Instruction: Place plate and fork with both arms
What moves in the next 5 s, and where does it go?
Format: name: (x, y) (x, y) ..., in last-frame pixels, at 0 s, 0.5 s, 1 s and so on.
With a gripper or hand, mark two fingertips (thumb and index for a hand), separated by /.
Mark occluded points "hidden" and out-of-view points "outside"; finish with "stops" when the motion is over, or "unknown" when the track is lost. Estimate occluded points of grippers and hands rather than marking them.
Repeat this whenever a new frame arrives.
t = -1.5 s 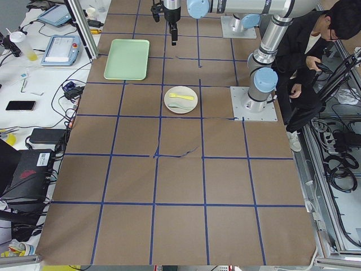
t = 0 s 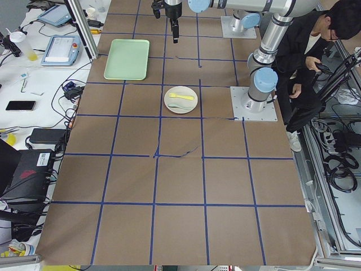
cream round plate: (180, 99) (180, 99) (180, 99) (180, 99) (180, 99) (180, 99) (181, 100) (178, 97) (170, 88) (163, 80) (151, 71)
yellow plastic fork: (181, 97) (181, 97) (181, 97) (181, 97) (181, 97) (181, 97) (181, 97) (179, 94) (171, 86) (163, 78) (158, 72)
pale green spoon: (180, 106) (180, 106) (180, 106) (180, 106) (180, 106) (180, 106) (180, 106) (178, 104) (170, 95) (162, 86) (157, 81)
robot's left gripper: (176, 43)/(173, 32) (176, 43)/(173, 32) (176, 46)/(174, 35) (174, 72)/(173, 60) (176, 103)/(177, 90) (181, 117)/(181, 106) (182, 117)/(182, 111) (182, 115)/(182, 114) (177, 108)/(177, 107) (165, 97)/(165, 96) (152, 82)/(152, 81)

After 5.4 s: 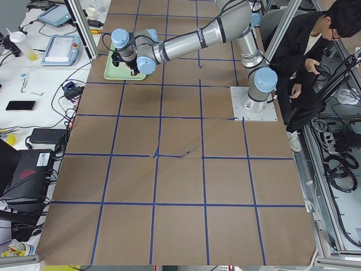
cream round plate: (137, 62) (130, 56) (126, 54) stops
dark smartphone: (323, 70) (322, 70) (321, 70) (320, 70) (314, 69) (314, 67) (315, 65) (319, 66) (324, 66) (329, 63) (334, 57)
human hand on the left: (292, 93)/(289, 97) (292, 93)/(289, 97) (294, 87)/(291, 91) (298, 78)/(294, 82) (311, 65)/(310, 73) (314, 61)/(313, 70) (314, 60)/(314, 69) (317, 60)/(318, 69) (321, 60)/(322, 70) (324, 57)/(327, 66) (328, 52)/(333, 61)
human hand on the right: (320, 63)/(319, 73) (319, 64)/(318, 74) (318, 64)/(318, 74) (318, 64)/(317, 74) (328, 42)/(325, 46) (318, 63)/(318, 67) (305, 91)/(309, 97) (304, 94)/(308, 99) (304, 93)/(308, 99) (311, 79)/(311, 83) outside
robot's left gripper: (139, 73)/(139, 72) (131, 66)/(131, 65) (127, 65)/(127, 64) (126, 66)/(126, 65) (127, 68)/(127, 58) (140, 68)/(139, 56) (160, 57)/(158, 45) (168, 49)/(166, 38) (169, 46)/(168, 35) stops
robot's right gripper: outside outside outside outside outside outside outside outside outside (167, 4)/outside (149, 28)/(150, 20)

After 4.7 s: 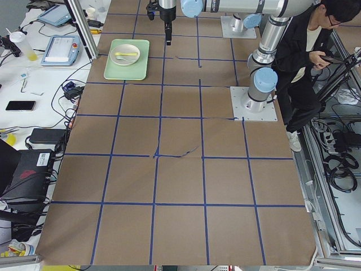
yellow plastic fork: (126, 54) (126, 54) (126, 54) (126, 54) (126, 54) (125, 53) (124, 51) (124, 48) (125, 46) (126, 44) (129, 45)
dark smartphone: (331, 60) (335, 56) (339, 54) (344, 56) (348, 57) (349, 60) (349, 63) (348, 66) (348, 62) (349, 59) (347, 58)
human hand on the left: (325, 54)/(330, 63) (329, 51)/(335, 59) (333, 49)/(340, 57) (338, 51)/(345, 59) (343, 52)/(350, 61) (345, 55)/(352, 64) (345, 57)/(350, 67) (345, 60)/(348, 69) (345, 57)/(349, 66) (346, 54)/(350, 63) (344, 53)/(348, 63)
human hand on the right: (316, 66)/(314, 68) outside outside outside outside outside outside (355, 66)/(359, 69) outside outside outside
robot's right gripper: (160, 13)/(160, 4) (140, 37)/(141, 29) (127, 49)/(130, 41) (127, 55)/(129, 48) (130, 57)/(131, 51) (131, 57)/(131, 53) (130, 54)/(130, 53) (130, 46)/(130, 46) (131, 42)/(132, 41) (132, 42)/(133, 41) (135, 44)/(135, 42)

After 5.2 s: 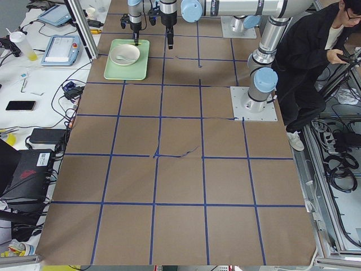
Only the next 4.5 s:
dark smartphone: (346, 58) (346, 60) (347, 62) (342, 62) (334, 61) (330, 62) (327, 63) stops
human hand on the left: (343, 53)/(347, 63) (343, 55)/(348, 64) (343, 57)/(349, 66) (338, 57)/(343, 66) (329, 56)/(332, 64) (326, 57)/(328, 65) (324, 58)/(324, 66) stops
robot's right gripper: (137, 45)/(137, 42) (137, 45)/(137, 37) (137, 33)/(138, 25) (150, 7)/outside outside outside stops

